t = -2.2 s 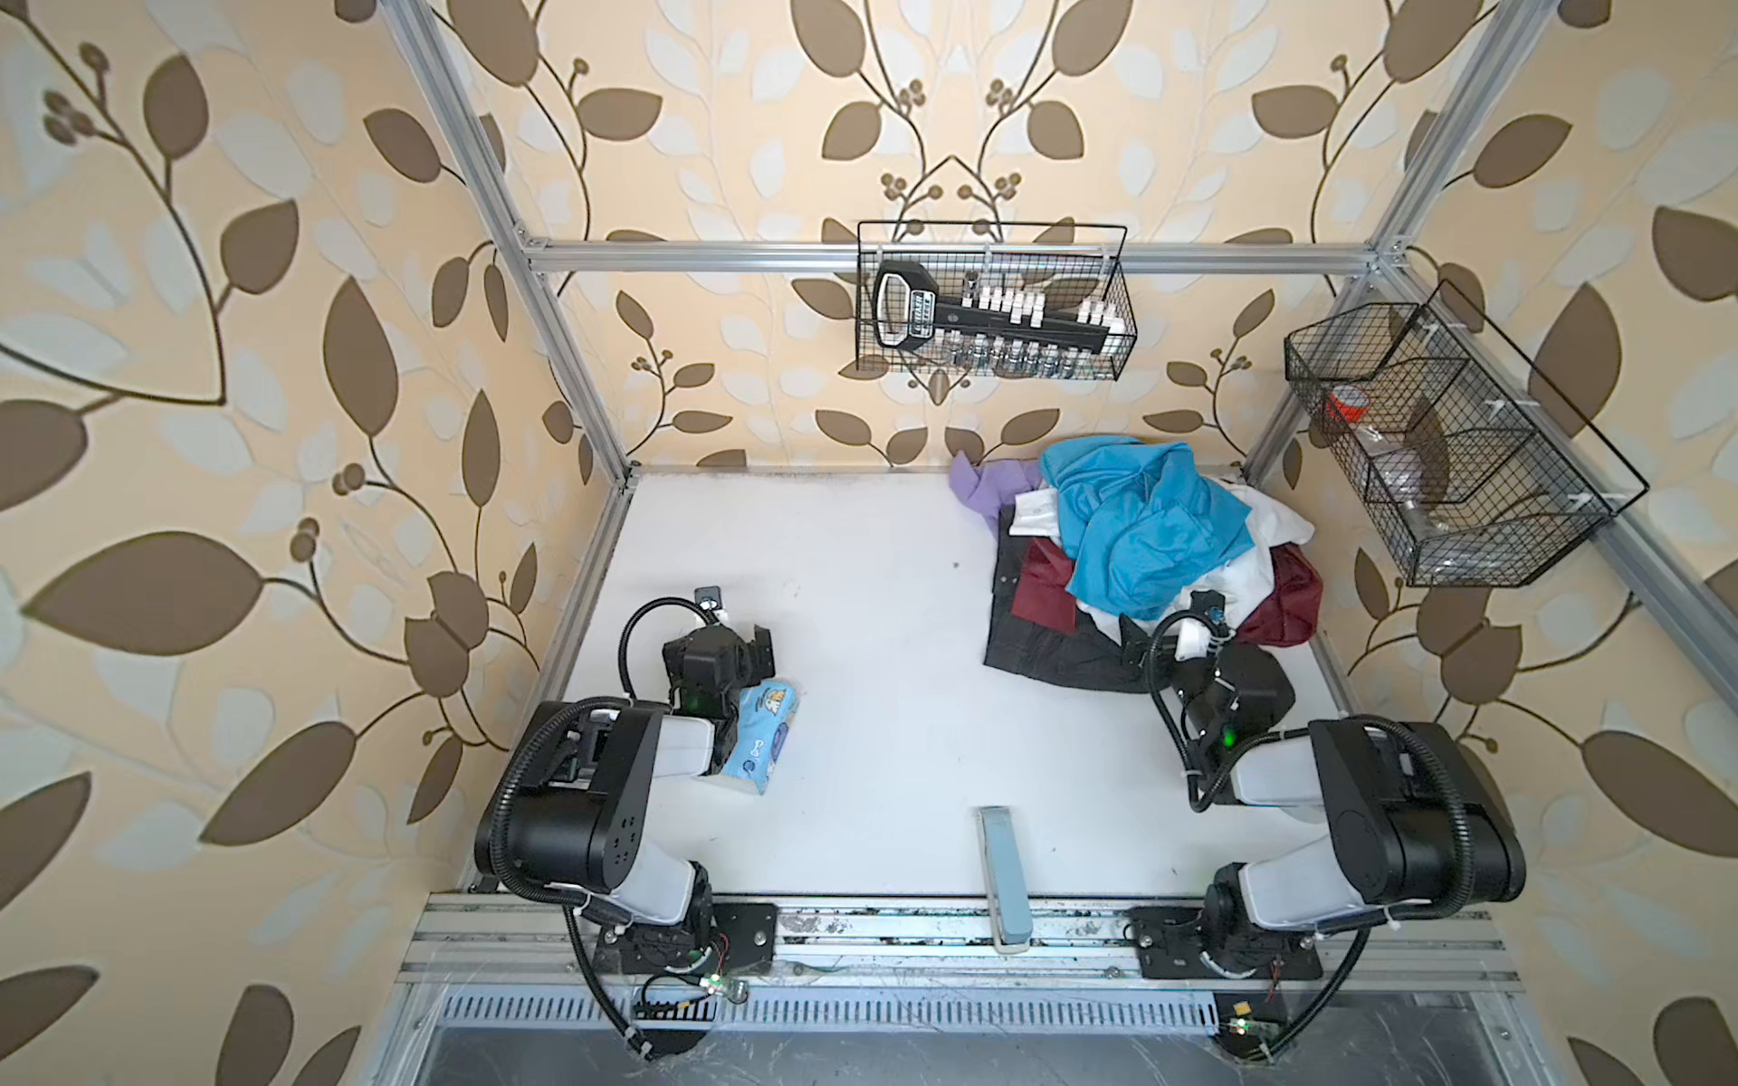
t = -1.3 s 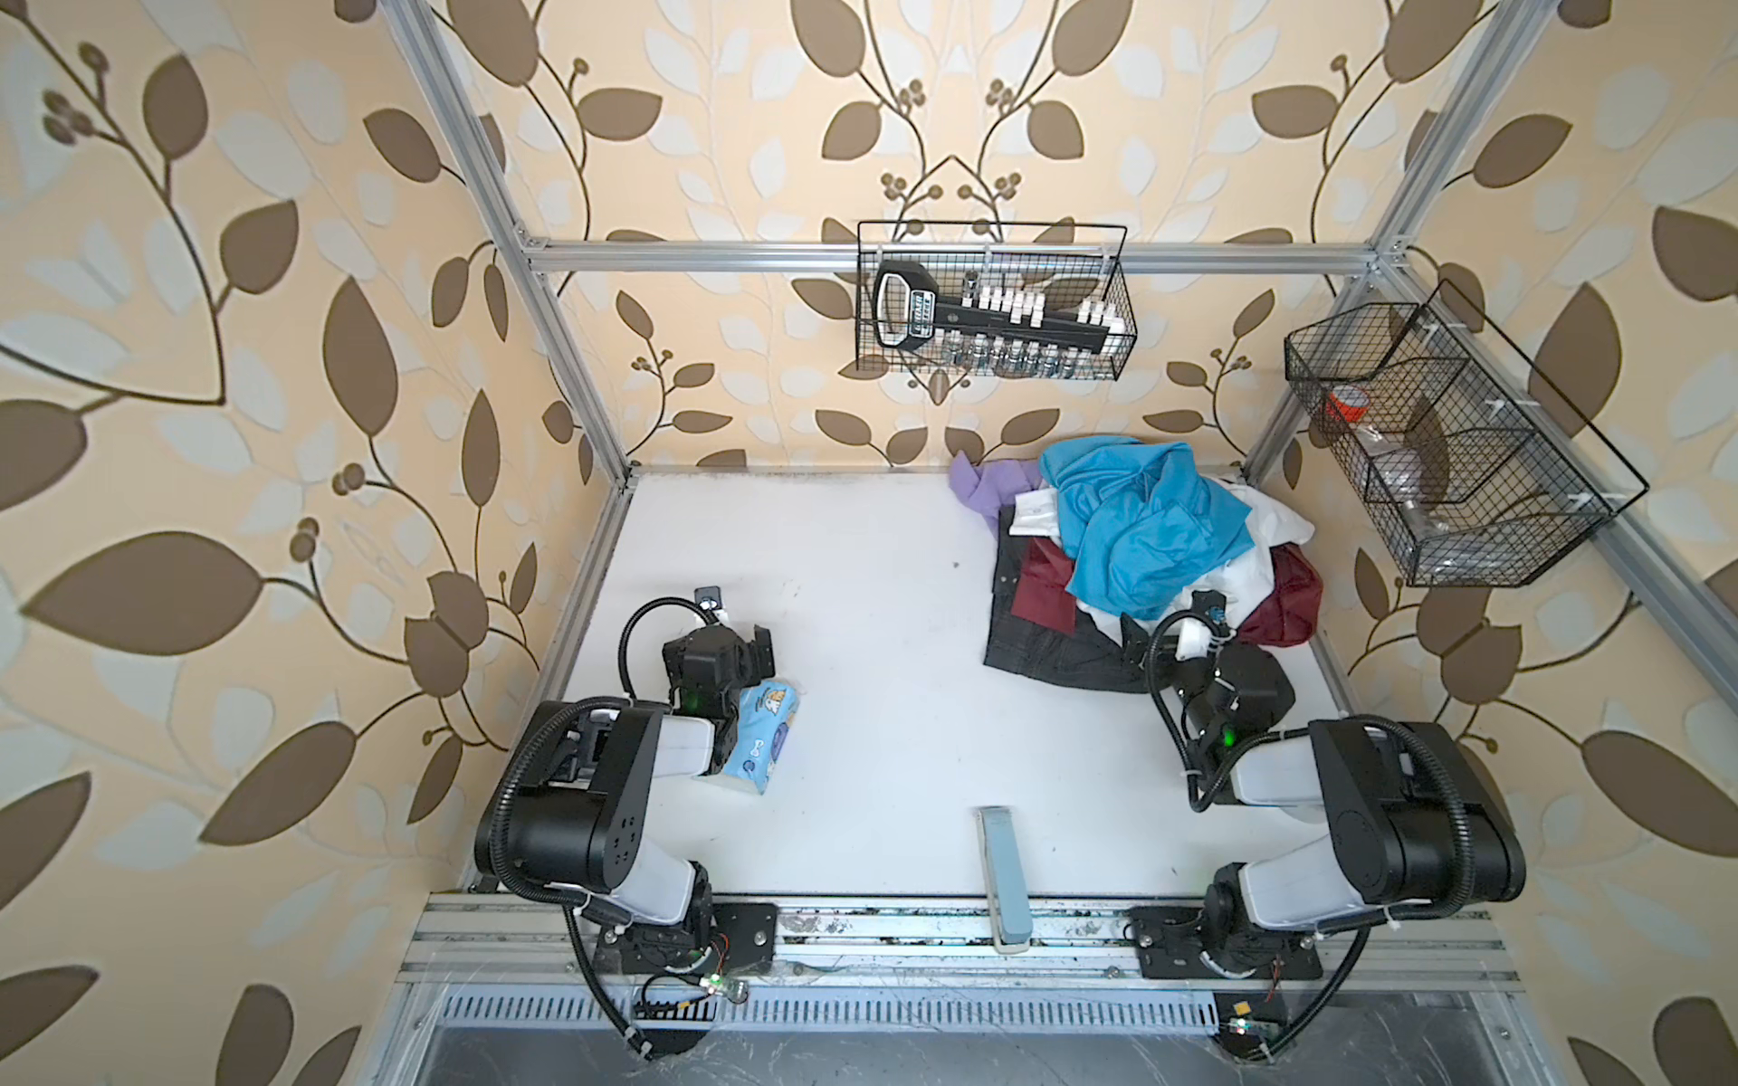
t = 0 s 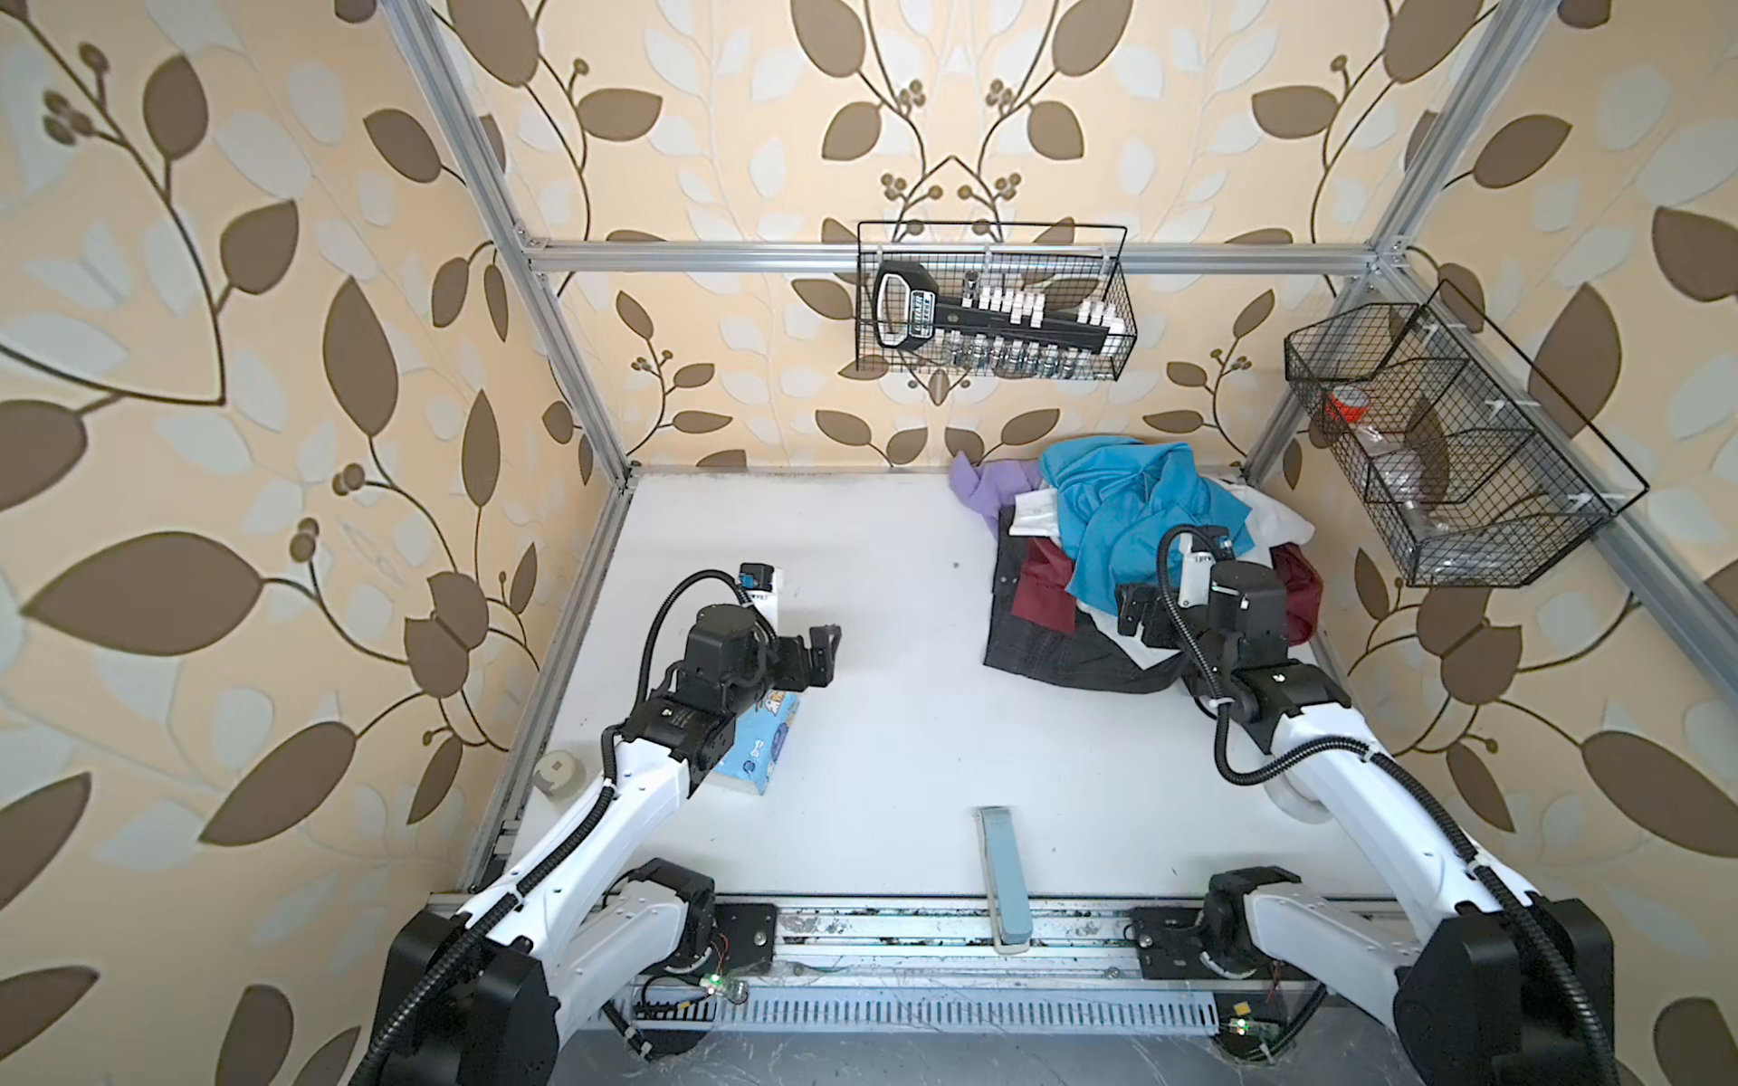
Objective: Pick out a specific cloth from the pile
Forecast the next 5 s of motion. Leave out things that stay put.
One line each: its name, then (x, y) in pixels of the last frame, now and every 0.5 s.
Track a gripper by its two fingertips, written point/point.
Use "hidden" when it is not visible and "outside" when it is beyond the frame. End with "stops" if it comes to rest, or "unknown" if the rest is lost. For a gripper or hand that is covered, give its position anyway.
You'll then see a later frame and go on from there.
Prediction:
dark grey jeans: (1108, 627) (1108, 627) (1110, 627) (1115, 603) (1122, 564) (1133, 517) (1177, 433) (1160, 464) (1093, 544) (1078, 535) (1048, 604)
teal cloth: (1140, 519) (1140, 519) (1140, 517) (1140, 506) (1140, 491) (1138, 478) (1132, 483) (1142, 504) (1149, 525) (1144, 522) (1140, 512)
white shirt: (1198, 565) (1198, 565) (1198, 563) (1201, 554) (1207, 540) (1212, 527) (1203, 517) (1170, 543) (1162, 576) (1148, 577) (1162, 570)
lilac cloth: (999, 491) (999, 491) (999, 491) (1004, 498) (1012, 510) (1023, 520) (1035, 520) (1017, 507) (1007, 499) stops
left gripper: (807, 646)/(836, 630) (841, 667)/(860, 645) stops
right gripper: (1122, 611)/(1140, 586) (1105, 651)/(1113, 623) (1076, 665)/(1081, 638) (1094, 620)/(1100, 599) (1149, 541)/(1154, 526) (1203, 457)/(1209, 445) (1283, 344)/(1289, 327) (1260, 325)/(1267, 308) (1134, 362)/(1140, 348) (1113, 387)/(1120, 374) (1055, 523)/(1063, 513)

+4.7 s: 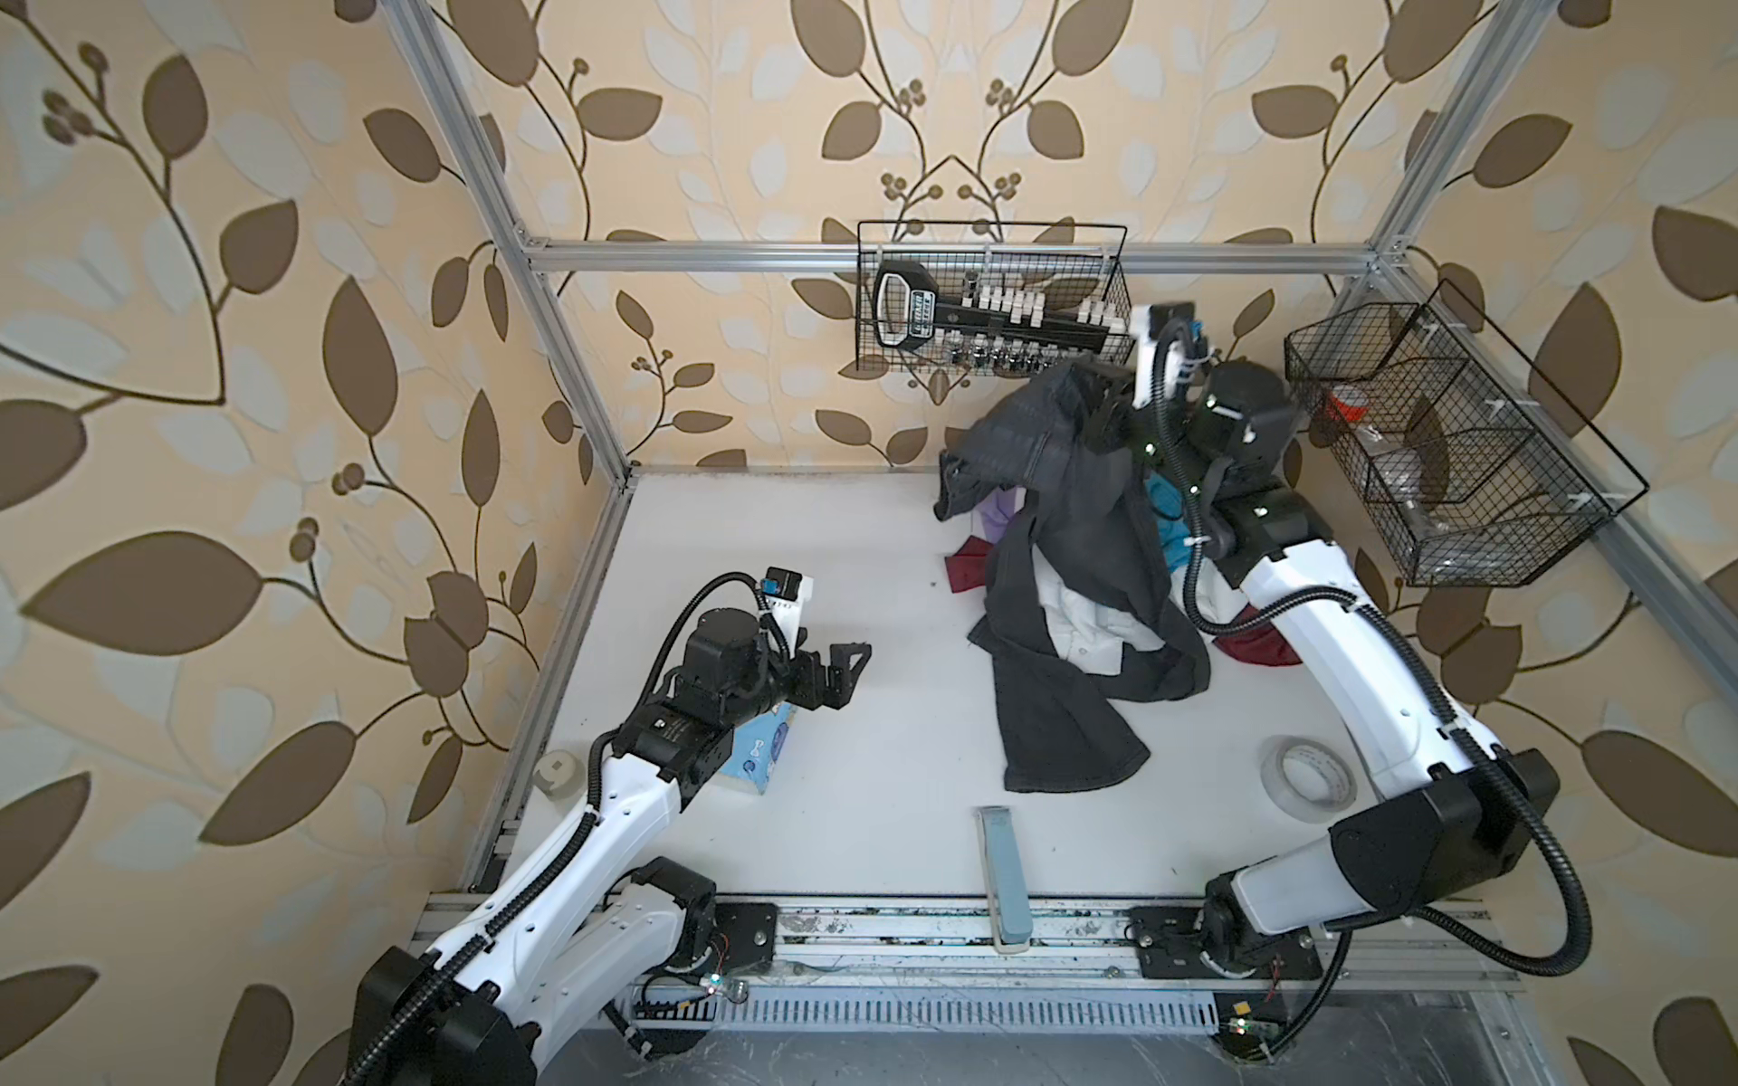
dark grey jeans: (1067, 557) (1035, 635) (1026, 640) (1021, 643) (1017, 639) (1040, 617) (1074, 538) (1021, 403) (877, 385) (800, 448) (874, 535)
white shirt: (1138, 578) (1179, 565) (1182, 560) (1184, 557) (1184, 557) (1168, 566) (1147, 576) (1154, 569) stops
right gripper: (1097, 421)/(1105, 410) (1026, 592)/(1035, 581) (1018, 654)/(1023, 633) (1008, 697)/(1011, 670) (1021, 688)/(1024, 673) (1050, 614)/(1056, 603) (1093, 476)/(1101, 464) (1093, 334)/(1103, 321) (974, 311)/(983, 298) (868, 357)/(873, 344) (902, 470)/(904, 459)

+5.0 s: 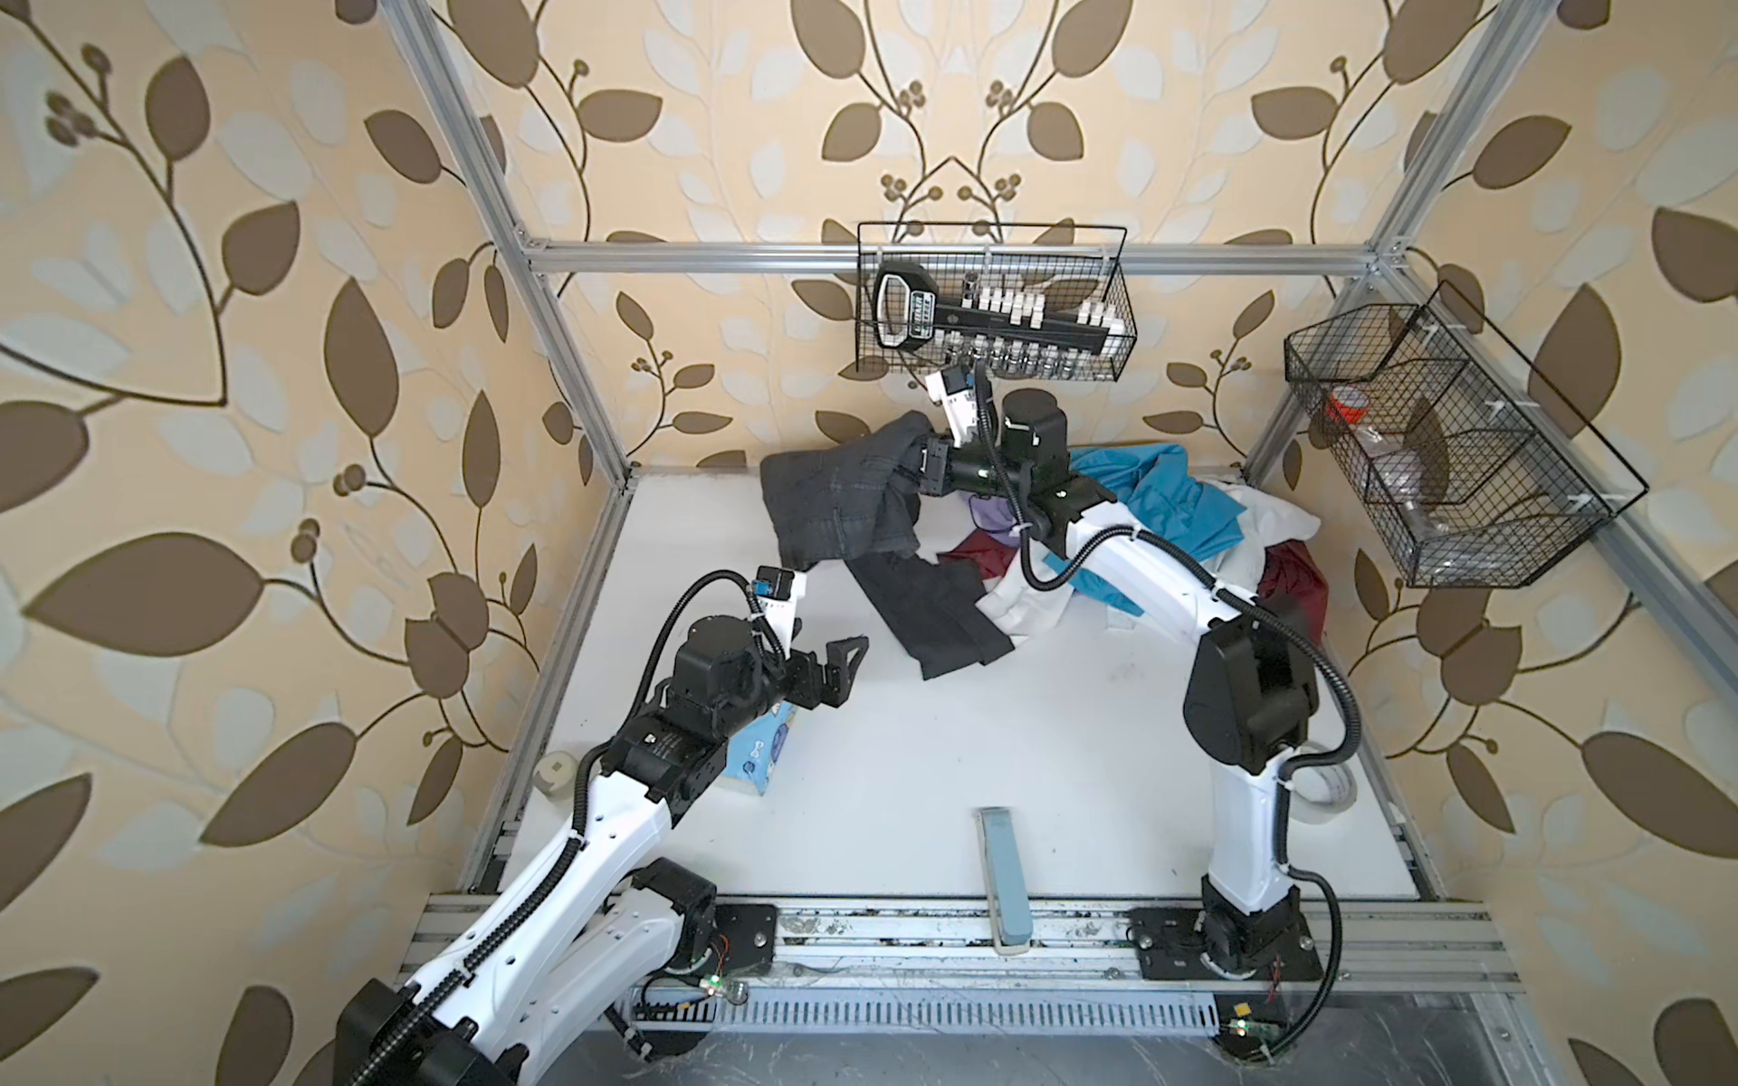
dark grey jeans: (874, 535) (886, 577) (888, 595) (841, 586) (796, 574) (785, 567) (785, 567) (798, 566) (818, 565) stops
left gripper: (842, 671)/(866, 641) (842, 674)/(866, 643) (842, 676)/(866, 643) (842, 676)/(866, 643) (842, 676)/(866, 643) (842, 676)/(866, 643) (842, 676)/(866, 643) (842, 676)/(866, 643) (865, 627)/(881, 590) (870, 580)/(893, 554) (817, 570)/(847, 554)
right gripper: (902, 470)/(904, 459) (933, 546)/(934, 535) (934, 589)/(934, 578) (883, 576)/(883, 563) (833, 566)/(833, 548) (850, 550)/(848, 525) (907, 573)/(908, 544) (960, 575)/(961, 554) (983, 567)/(983, 553) (993, 574)/(993, 560) (1040, 578)/(1043, 565)

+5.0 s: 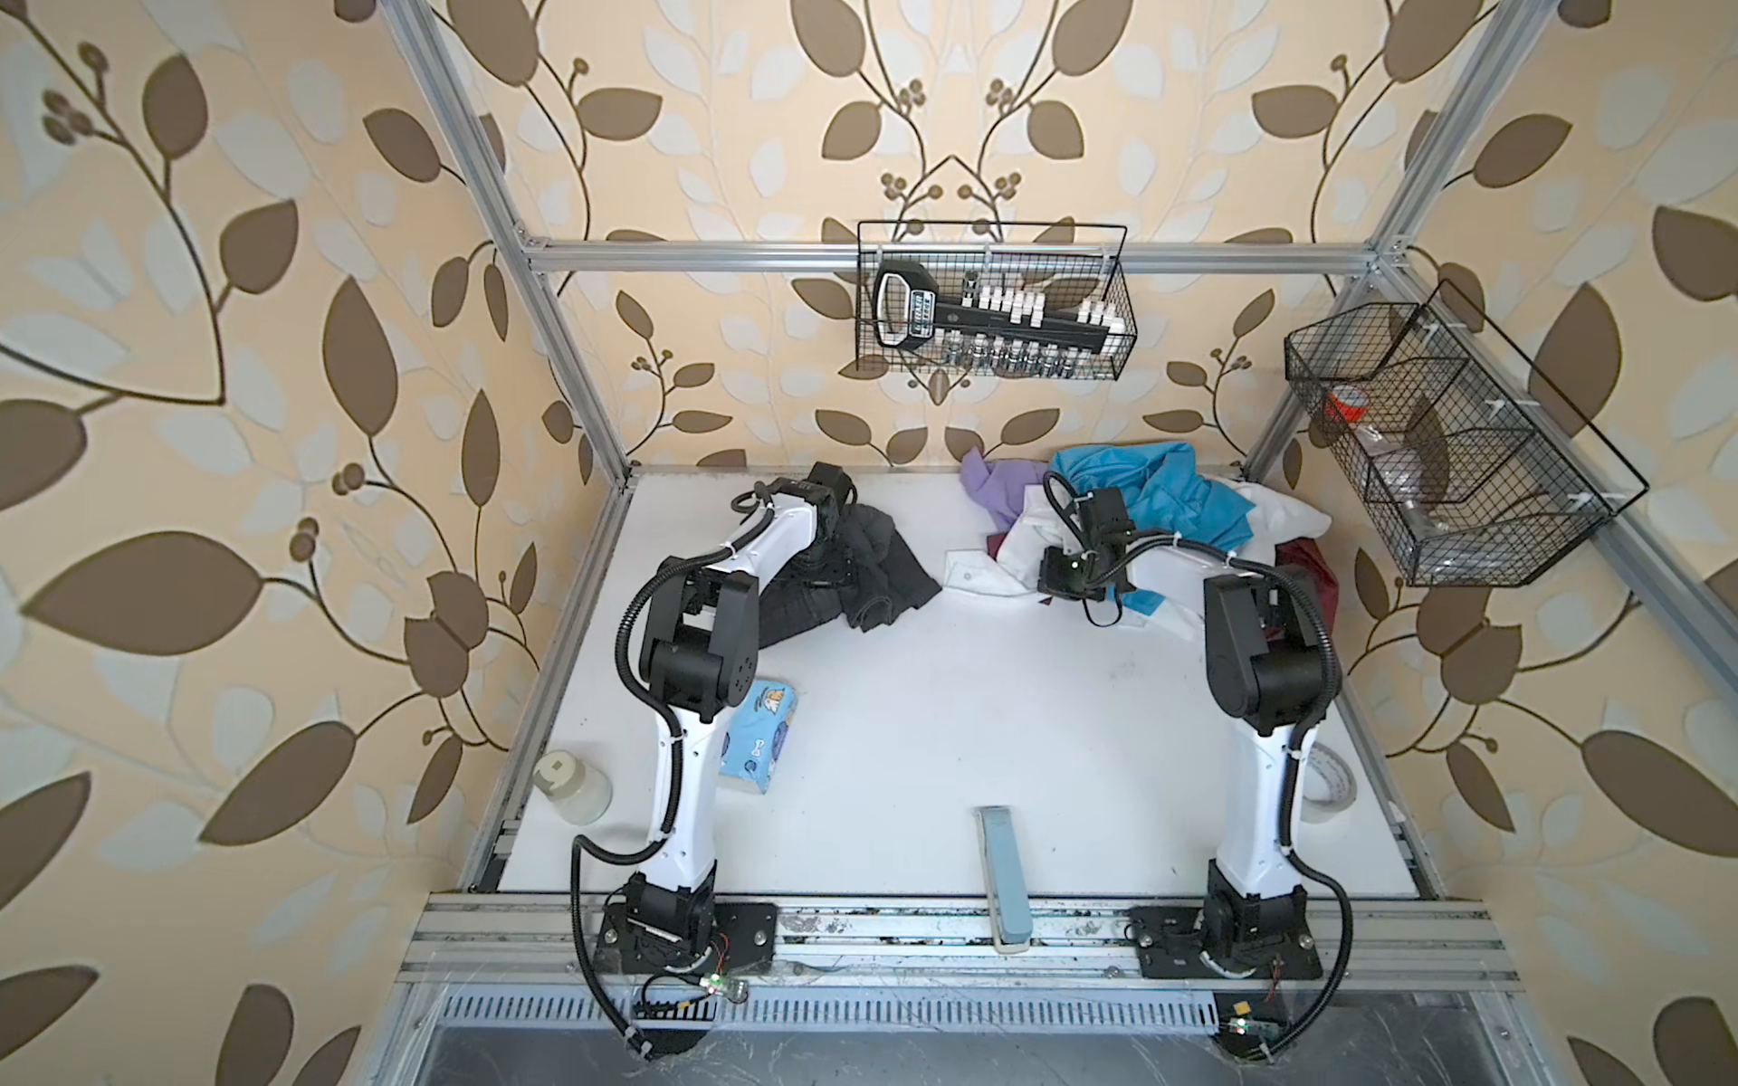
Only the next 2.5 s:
left gripper: (817, 570)/(847, 554) (812, 565)/(842, 551) (746, 625)/(793, 620) (706, 645)/(787, 644) (690, 642)/(776, 642) (687, 641)/(771, 641)
right gripper: (1040, 578)/(1043, 565) (988, 573)/(999, 546) (1072, 631)/(1074, 595) (1114, 640)/(1164, 626) (1130, 626)/(1211, 611) (1132, 619)/(1219, 600)

